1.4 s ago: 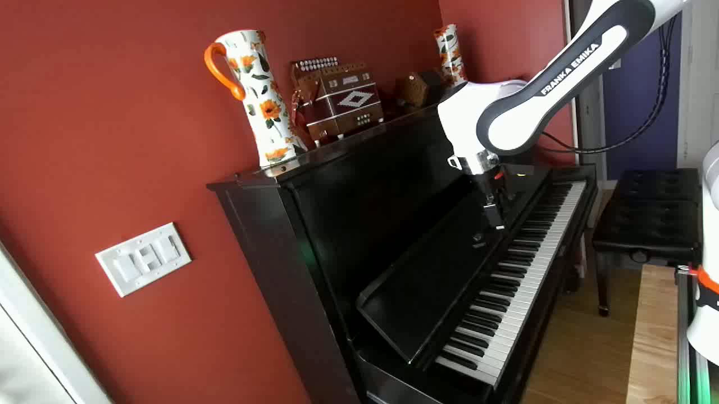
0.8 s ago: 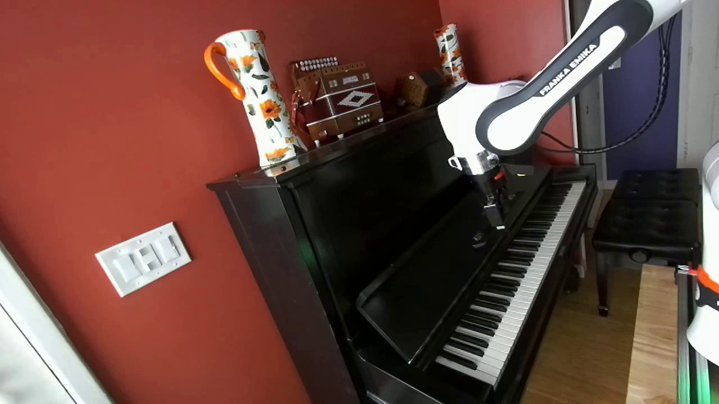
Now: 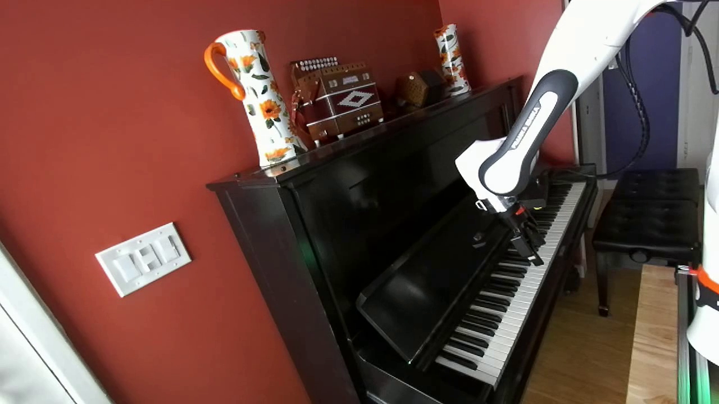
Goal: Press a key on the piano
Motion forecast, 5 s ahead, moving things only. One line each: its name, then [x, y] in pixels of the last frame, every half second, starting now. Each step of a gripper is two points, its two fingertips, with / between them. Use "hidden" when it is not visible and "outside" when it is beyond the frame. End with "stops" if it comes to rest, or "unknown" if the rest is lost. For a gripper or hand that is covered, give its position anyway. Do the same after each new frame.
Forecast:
gripper: [543, 243]/[542, 262] [543, 261]/[541, 274] [537, 276]/[537, 278] [536, 280]/[536, 280] [535, 281]/[535, 281] [535, 283]/[535, 283] [534, 283]/[534, 283] [535, 286]/[535, 286] [535, 286]/[535, 286] [535, 285]/[535, 286] [531, 280]/[531, 280]

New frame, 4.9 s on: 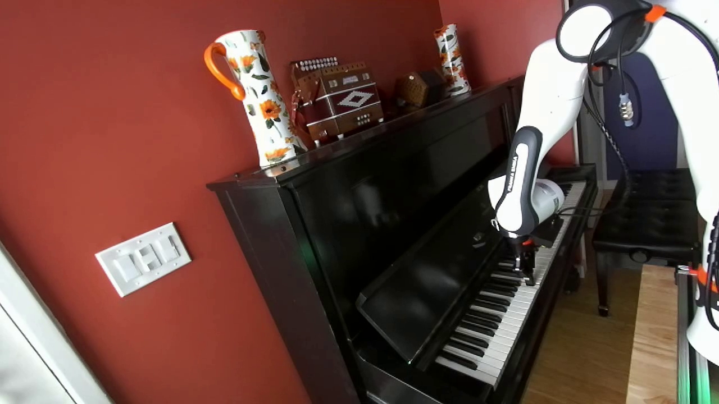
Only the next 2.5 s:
gripper: [532, 282]/[532, 282] [528, 275]/[528, 275] [528, 261]/[524, 269] [523, 241]/[513, 257] [517, 223]/[506, 239] [514, 211]/[501, 228]

